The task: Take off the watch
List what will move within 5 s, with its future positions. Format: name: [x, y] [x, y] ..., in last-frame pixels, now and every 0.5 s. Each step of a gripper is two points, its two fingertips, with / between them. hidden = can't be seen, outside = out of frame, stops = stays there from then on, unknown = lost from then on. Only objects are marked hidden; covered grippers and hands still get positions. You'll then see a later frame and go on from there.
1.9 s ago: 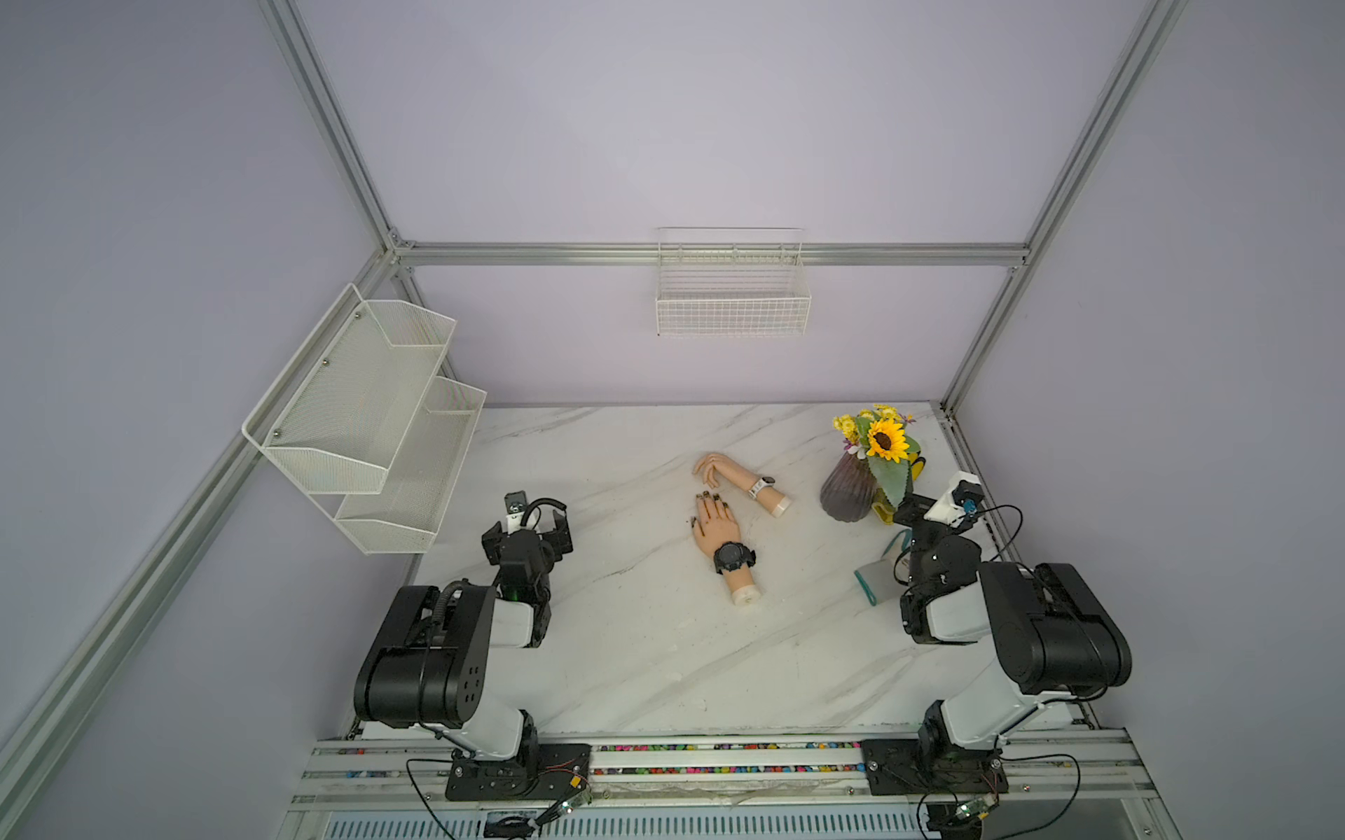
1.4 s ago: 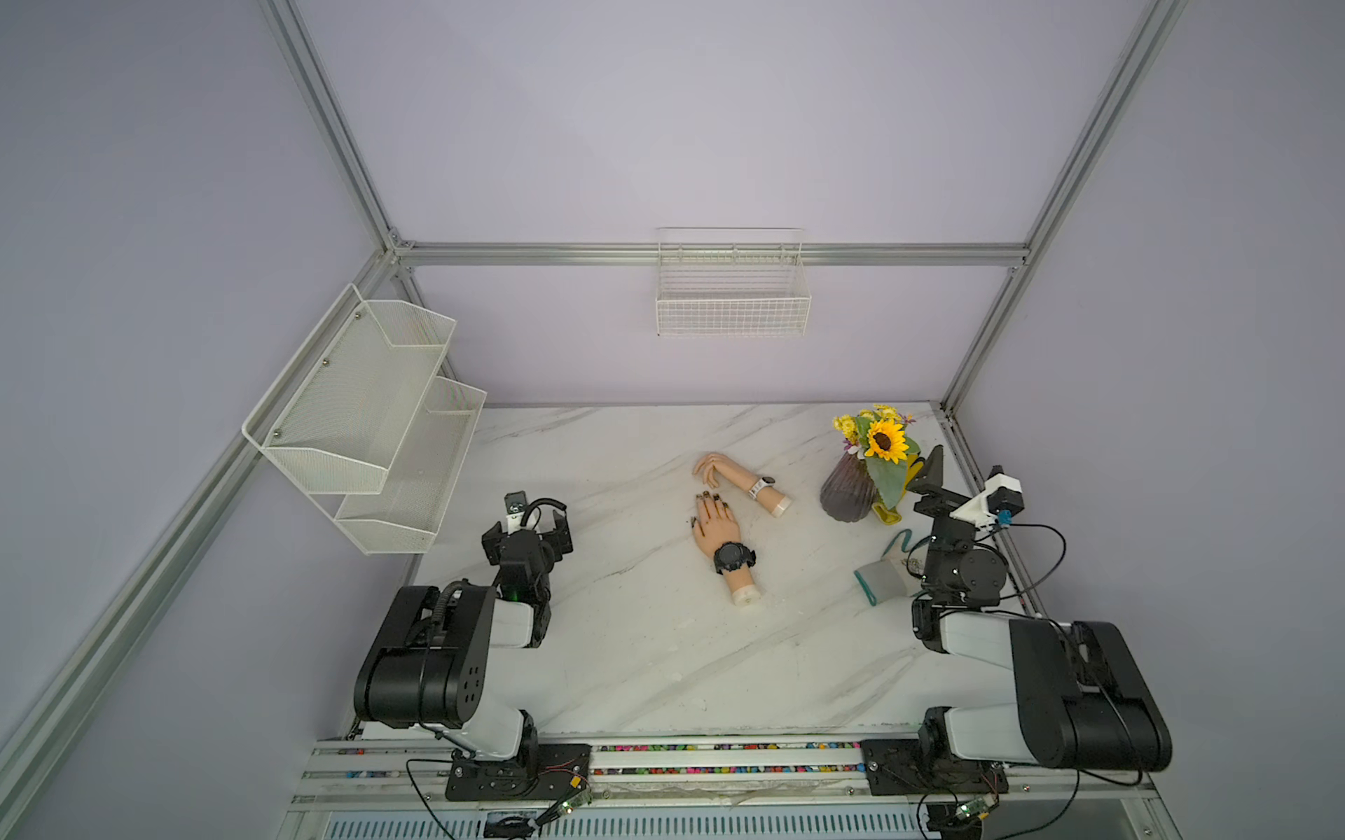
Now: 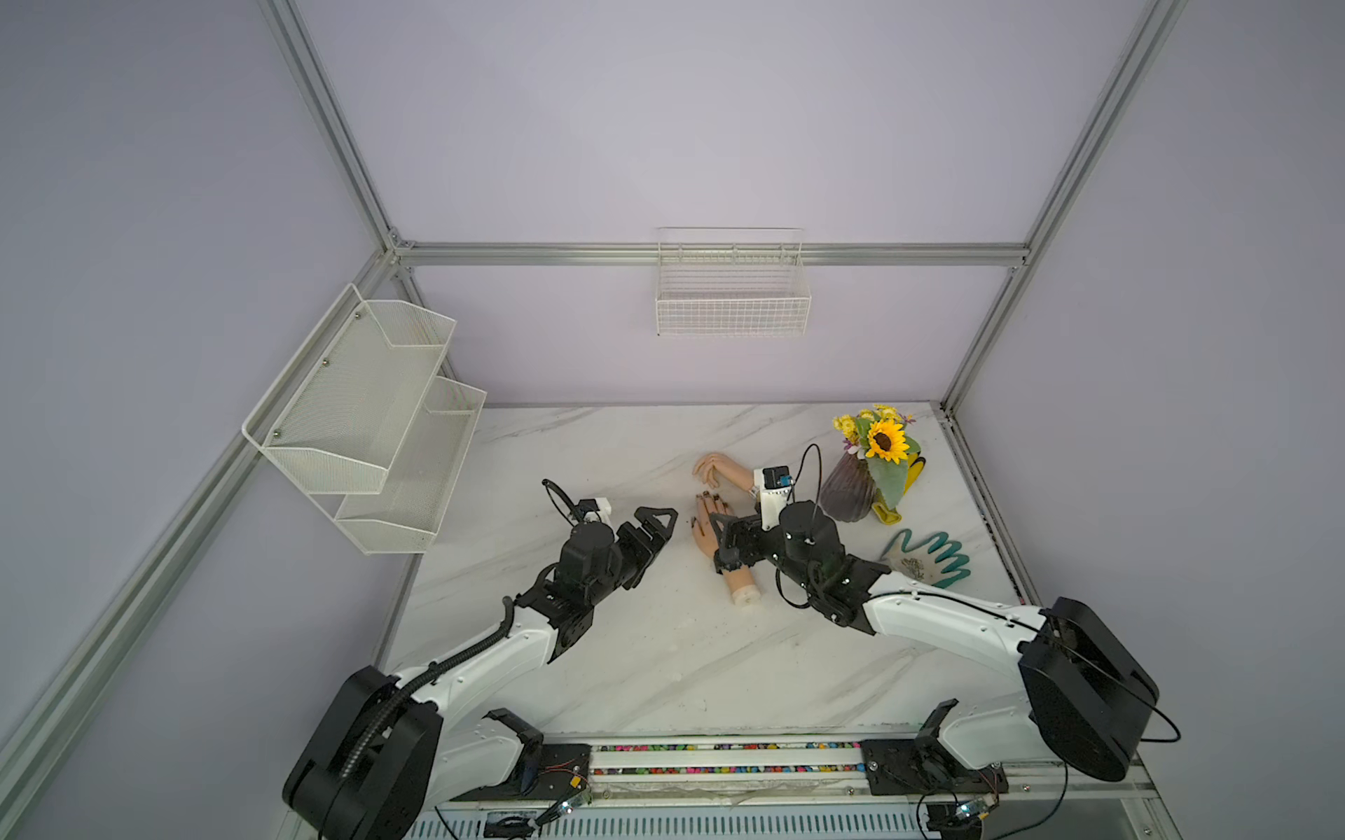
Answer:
mannequin hand with dark nails: [723, 546] [723, 546] [712, 542] [707, 543] [685, 558] [660, 577] [644, 582] [625, 578] [622, 576] [653, 577] [666, 573]
black wristwatch: [733, 556] [731, 556] [719, 554] [714, 555] [696, 570] [674, 585] [657, 591] [636, 592] [631, 588] [669, 586] [683, 579]
robot's left gripper: [653, 547]/[675, 513] [664, 558]/[686, 520] [646, 560]/[670, 522] [636, 563]/[662, 525] [646, 581]/[670, 543] [641, 579]/[651, 561] [627, 577]/[634, 568] [611, 565]/[619, 559] [609, 568]/[618, 562] [593, 539]/[640, 519] [601, 572]/[643, 572]
robot's right gripper: [711, 516]/[754, 506] [715, 565]/[753, 556] [703, 565]/[737, 560] [705, 578]/[730, 574] [683, 593]/[702, 588] [667, 613]/[681, 606] [672, 574]/[700, 556] [618, 619]/[654, 590] [630, 626]/[647, 613] [663, 618]/[676, 612] [679, 613]/[694, 614]

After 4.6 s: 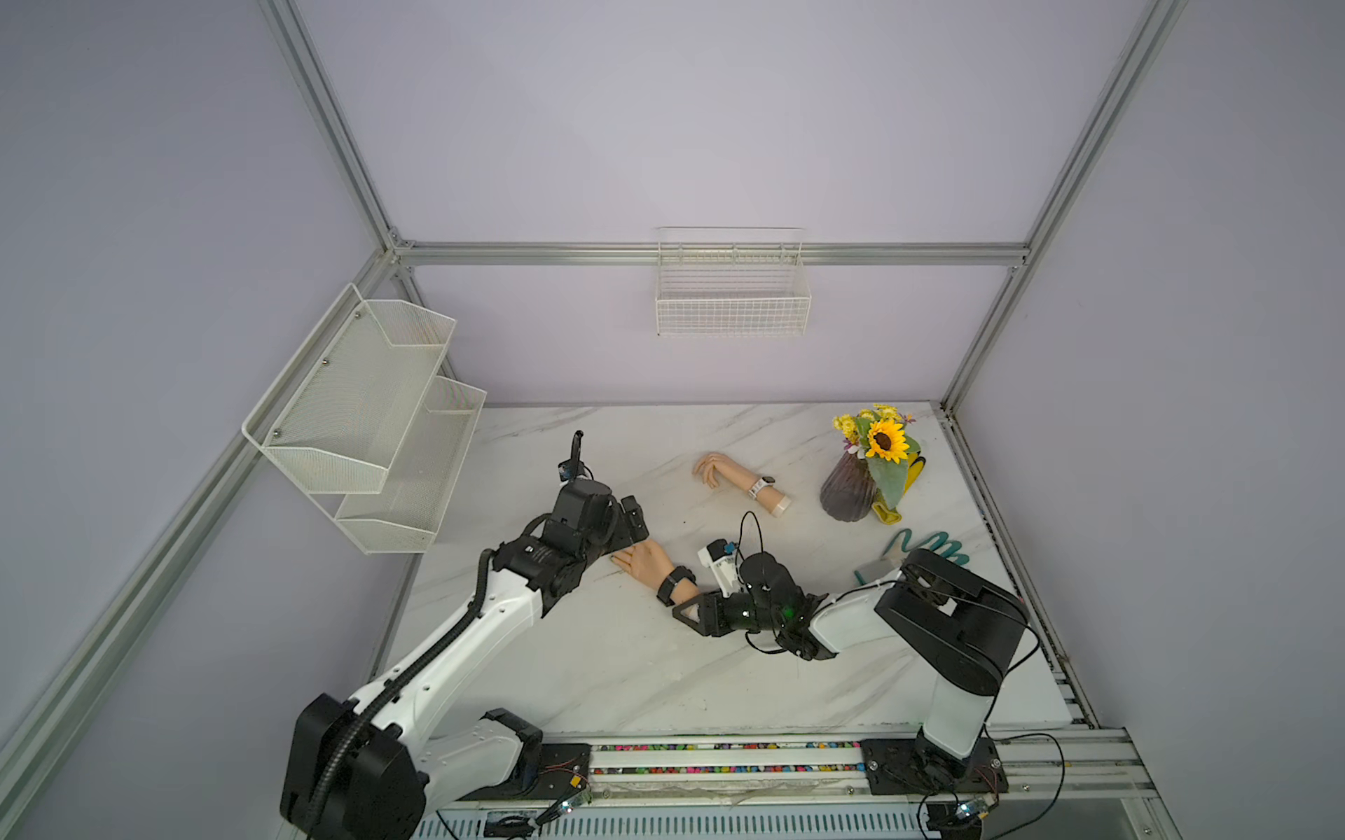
mannequin hand with dark nails: [660, 577] [667, 572] [675, 565] [683, 560] [685, 559] [685, 559] [685, 559] [685, 559] [685, 559] [687, 549] [688, 539]
black wristwatch: [677, 586] [685, 578] [693, 569] [702, 563] [704, 563] [704, 563] [702, 565] [699, 566] [696, 563] [699, 556] [702, 550]
robot's left gripper: [595, 528]/[642, 512] [607, 579]/[647, 581] [662, 572]/[693, 582] [693, 552]/[716, 553] [696, 557]/[711, 558] [698, 556]/[708, 557] [694, 564]/[703, 563] [690, 562]/[698, 561] [684, 548]/[691, 549] [673, 540]/[682, 541] [661, 558]/[684, 552]
robot's right gripper: [672, 615]/[683, 611] [683, 599]/[702, 602] [708, 542]/[740, 539] [723, 517]/[759, 517] [724, 523]/[761, 522] [726, 546]/[759, 543] [714, 574]/[737, 570] [711, 573]/[724, 571] [707, 562]/[722, 561] [711, 565]/[729, 566] [726, 500]/[758, 495]

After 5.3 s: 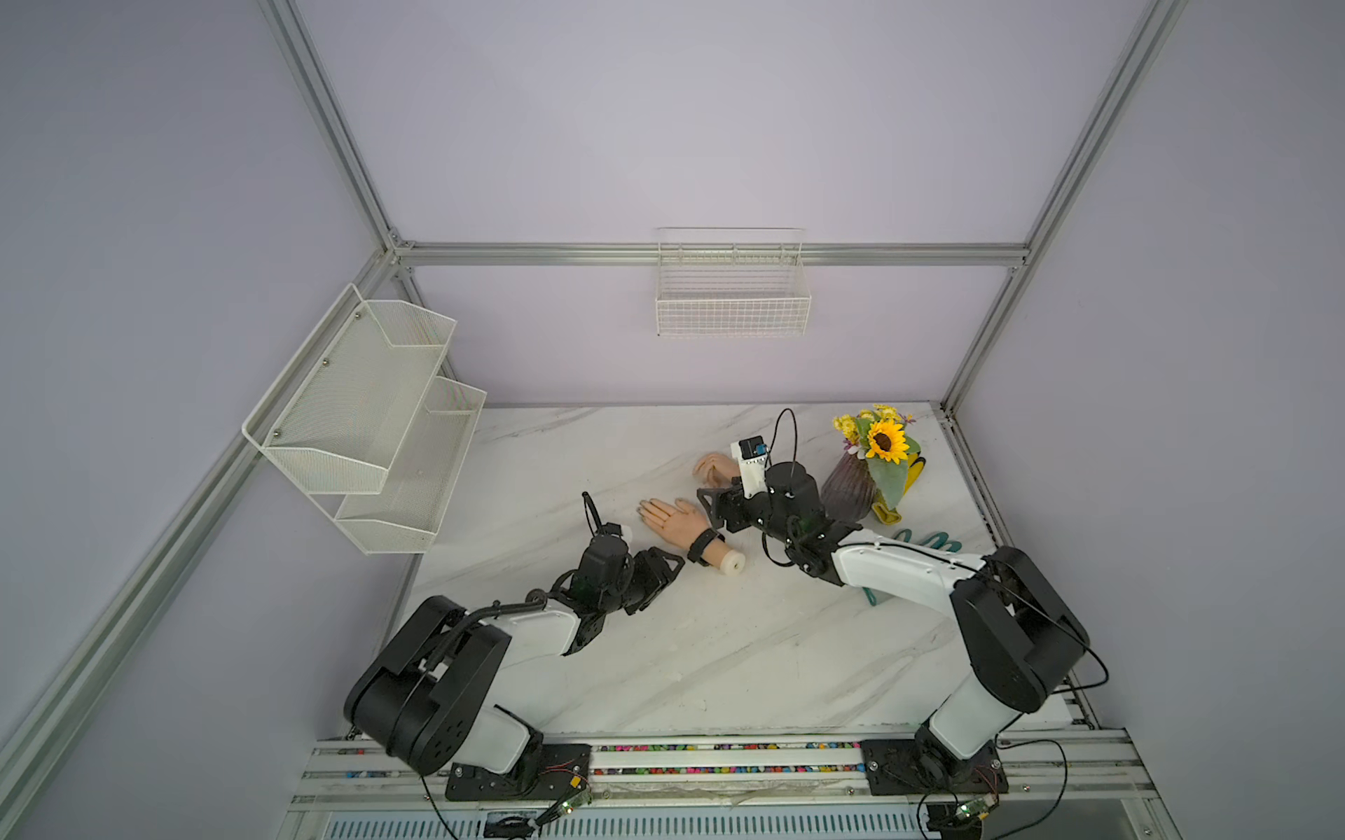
mannequin hand with dark nails: [689, 533] [692, 537] [695, 541] [698, 545] [701, 548] [705, 548] [717, 546] [745, 544] stops
black wristwatch: [704, 546] [700, 553] [696, 560] [699, 566] [701, 567] [702, 567] [707, 561] [730, 555] stops
robot's left gripper: [667, 579]/[684, 562] [686, 571]/[694, 552] [676, 562]/[682, 550] [679, 548]/[683, 545] [682, 554]/[685, 552] [684, 549]/[687, 547] [675, 544]/[687, 538] [661, 554]/[687, 546] [693, 584]/[726, 565] [699, 581]/[720, 563] [699, 567]/[711, 553]
robot's right gripper: [697, 492]/[730, 481] [710, 563]/[725, 564] [685, 566]/[707, 573] [689, 514]/[720, 487] [690, 561]/[705, 541] [690, 561]/[701, 544] [694, 554]/[700, 547] [724, 529]/[725, 528] [714, 550]/[730, 541] stops

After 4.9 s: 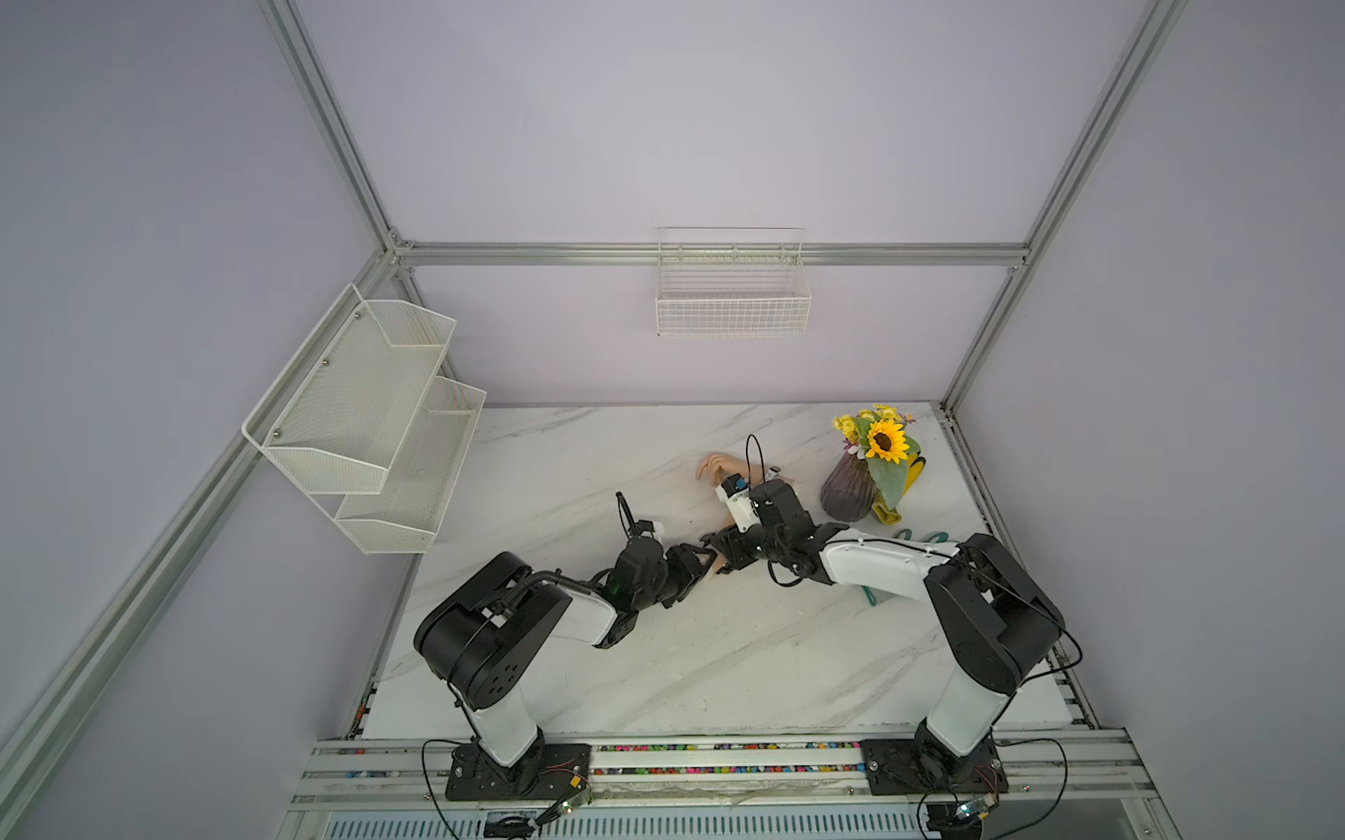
mannequin hand with dark nails: [746, 546] [738, 552] [733, 562] [729, 570] [726, 572] [719, 577] [714, 586] stops
black wristwatch: [727, 556] [719, 561] [716, 568] [703, 571] [699, 572] [693, 577] [687, 584] [683, 582] stops
robot's left gripper: [703, 570]/[715, 556] [684, 565]/[696, 551] [684, 567]/[696, 553] [667, 560]/[679, 547] [666, 558]/[678, 546] [660, 560]/[674, 550] stops
robot's right gripper: [714, 541]/[724, 536] [709, 545]/[717, 542] [720, 551]/[727, 549] [735, 542]/[736, 542] [701, 546]/[711, 544] [691, 556]/[702, 555] [688, 571]/[696, 572] [685, 573]/[691, 575] [683, 567]/[688, 568] stops

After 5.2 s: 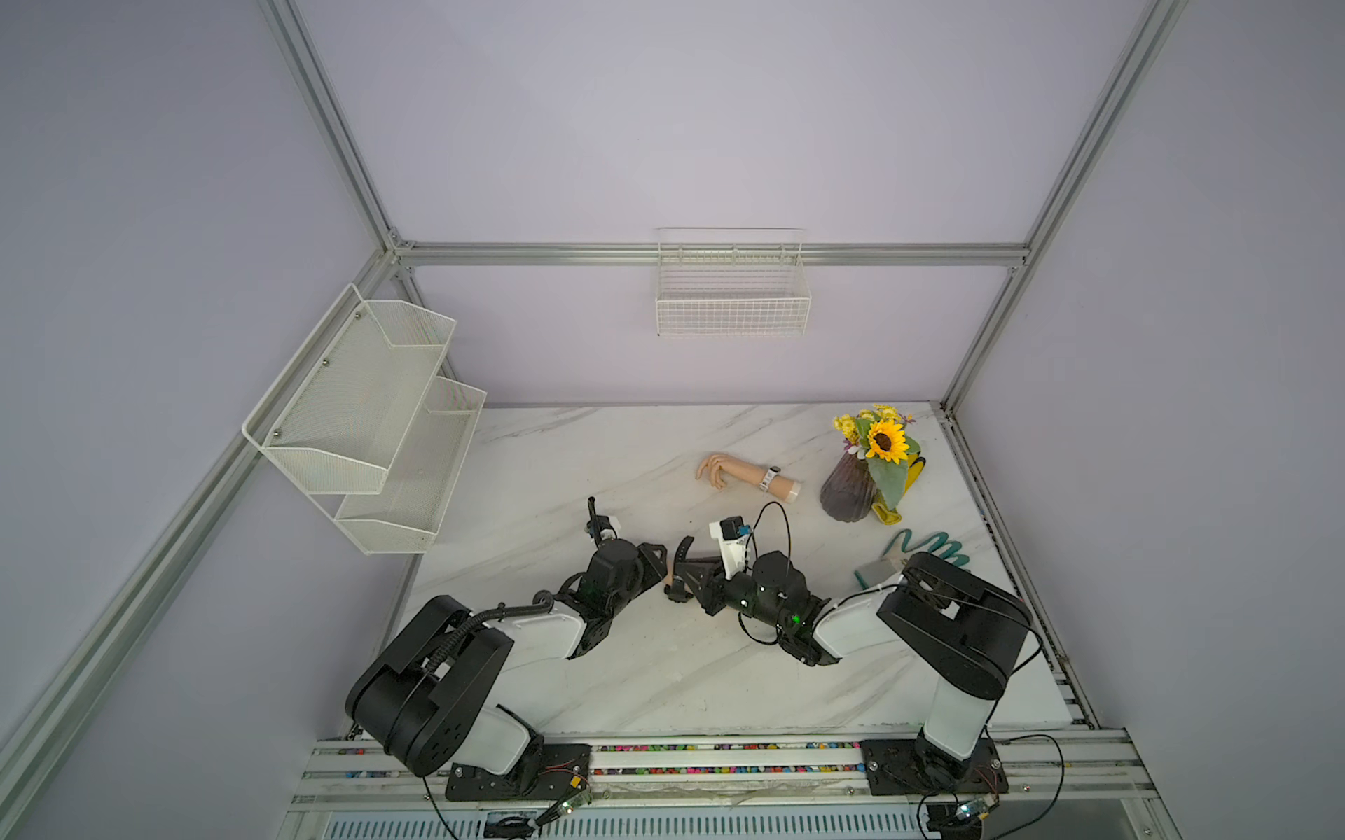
mannequin hand with dark nails: [710, 586] [713, 590] [715, 593] [718, 598] [727, 607] [743, 586] [744, 589] [734, 597] [728, 593] [716, 583] [690, 566]
black wristwatch: [679, 575] [680, 580] [680, 584] [683, 589] [693, 594] [708, 581] [709, 583] [703, 592] [702, 592] [690, 587] [667, 582]
robot's left gripper: [650, 561]/[665, 551] [638, 563]/[671, 547] [625, 579]/[664, 573] [641, 605]/[679, 621] [654, 596]/[688, 612] [666, 583]/[705, 604] [673, 576]/[708, 591] [660, 550]/[698, 561] [699, 567]/[726, 570] [716, 559]/[717, 559] [650, 546]/[651, 545]
robot's right gripper: [675, 569]/[681, 565] [691, 532]/[718, 516] [668, 540]/[692, 525] [674, 564]/[683, 559] [683, 562]/[684, 562] [696, 536]/[697, 537] [695, 530]/[697, 531] [709, 530]/[728, 527] [710, 620]/[727, 616] [710, 605]/[734, 600] [671, 589]/[699, 579]

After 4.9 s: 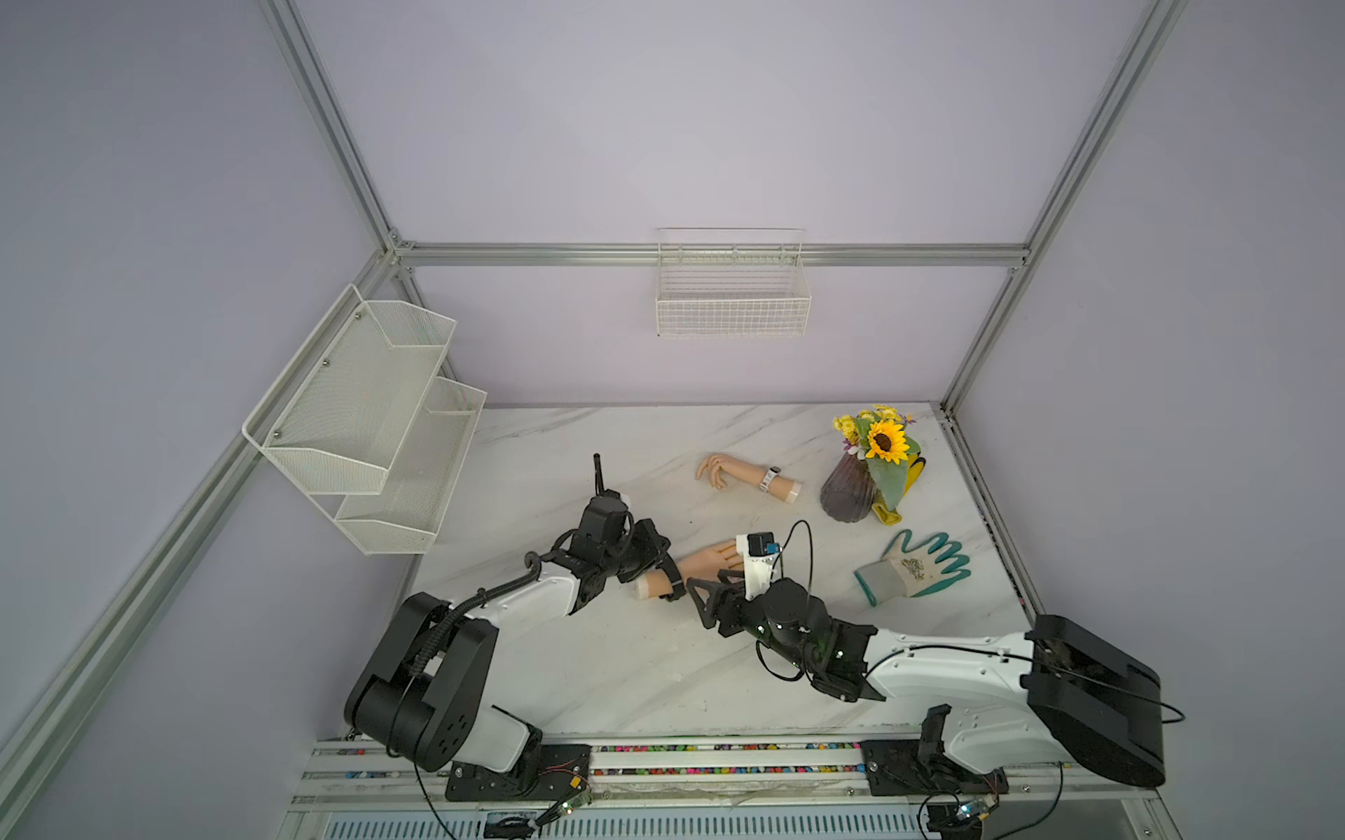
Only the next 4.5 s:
mannequin hand with dark nails: [698, 565] [668, 568] stops
robot's left gripper: [668, 543]/[669, 542] [623, 556]/[624, 555] [646, 577]/[652, 565] [640, 530]/[668, 518] [691, 546]/[711, 589] [682, 567]/[683, 599] [681, 578]/[681, 599] [679, 586]/[679, 597] [679, 576]/[680, 586] [682, 574]/[684, 583]
robot's right gripper: [688, 582]/[718, 574] [684, 582]/[704, 583] [682, 515]/[697, 520] [705, 527]/[723, 518] [700, 605]/[714, 591] [694, 609]/[707, 597] [700, 609]/[714, 600] [702, 602]/[716, 593] [699, 588]/[716, 570] [702, 589]/[722, 572]

